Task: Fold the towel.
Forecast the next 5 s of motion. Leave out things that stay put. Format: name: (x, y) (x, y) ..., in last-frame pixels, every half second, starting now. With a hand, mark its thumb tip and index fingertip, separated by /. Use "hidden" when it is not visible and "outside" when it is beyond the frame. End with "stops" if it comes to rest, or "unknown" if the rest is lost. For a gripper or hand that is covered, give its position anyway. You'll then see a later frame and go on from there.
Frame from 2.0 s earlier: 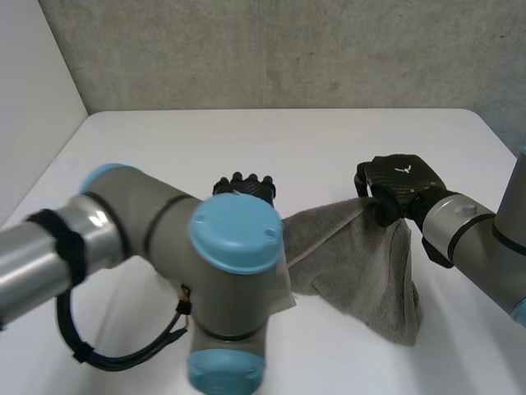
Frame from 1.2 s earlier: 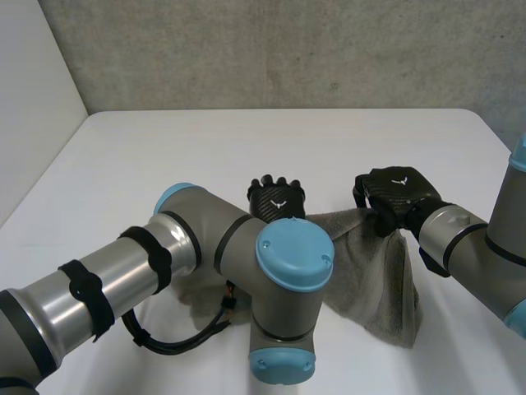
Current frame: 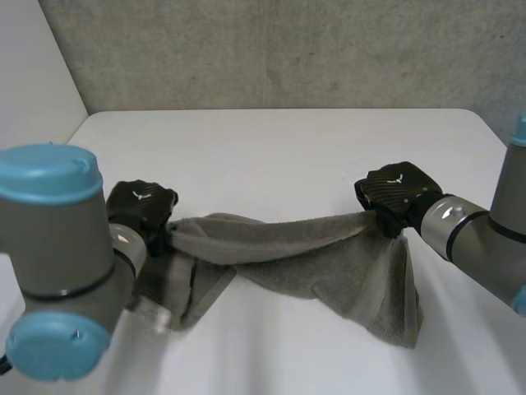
gray towel: (284, 267) (271, 37) (251, 183) (255, 193) (256, 191) (274, 213) (282, 224) (283, 218) (282, 210) (281, 201) (280, 132)
left hand: (166, 245)/(172, 212) outside (145, 219)/(156, 183) (137, 235)/(145, 202) (132, 233)/(141, 198) (120, 272)/(135, 230) (135, 230)/(151, 196) (116, 218)/(130, 183) (86, 219)/(98, 180) (56, 221)/(66, 177) outside
right hand: (389, 231)/(367, 209) outside (367, 229)/(342, 198) (379, 250)/(360, 220) (400, 239)/(383, 209) (462, 261)/(430, 228) (444, 236)/(414, 209) (458, 223)/(429, 194) (485, 218)/(457, 184) (511, 212)/(485, 174) outside

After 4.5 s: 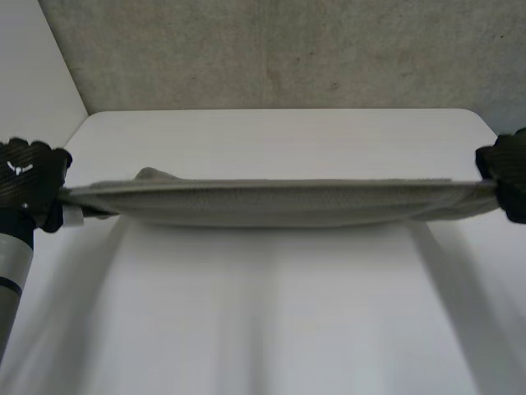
gray towel: (281, 201) (280, 132) (280, 63) (280, 107) (281, 179) (280, 224) (277, 227) (275, 230) (294, 233) (355, 243) (296, 246)
left hand: (56, 221)/(66, 177) outside outside outside outside (87, 204)/(96, 163) (113, 208)/(121, 148) (137, 216)/(141, 142) (152, 240)/(141, 166) (153, 241)/(143, 165) (157, 243)/(148, 168)
right hand: (511, 212)/(485, 174) outside outside outside outside (487, 197)/(461, 163) (458, 209)/(434, 158) (434, 228)/(411, 168) (431, 263)/(410, 230) outside (297, 265)/(266, 226)

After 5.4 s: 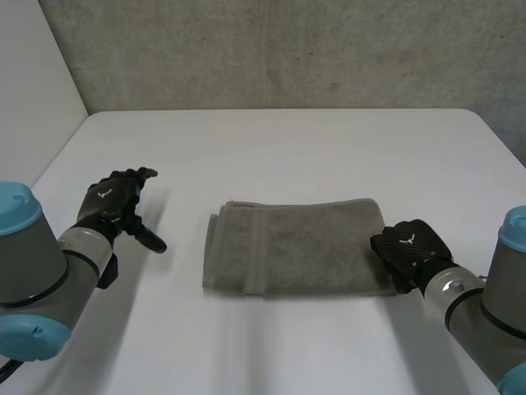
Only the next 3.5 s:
gray towel: (298, 249) (298, 249) (298, 248) (307, 251) (322, 257) stops
left hand: (164, 249)/(156, 174) (179, 203)/(172, 116) (196, 232)/(192, 148) (204, 247)/(203, 166) (202, 245)/(199, 163) (200, 244)/(197, 163) stops
right hand: (401, 288)/(376, 247) (358, 253)/(329, 208) (385, 276)/(360, 235) (417, 287)/(398, 259) (439, 286)/(425, 268) (434, 290)/(417, 267) (430, 294)/(410, 265) (427, 296)/(406, 264)

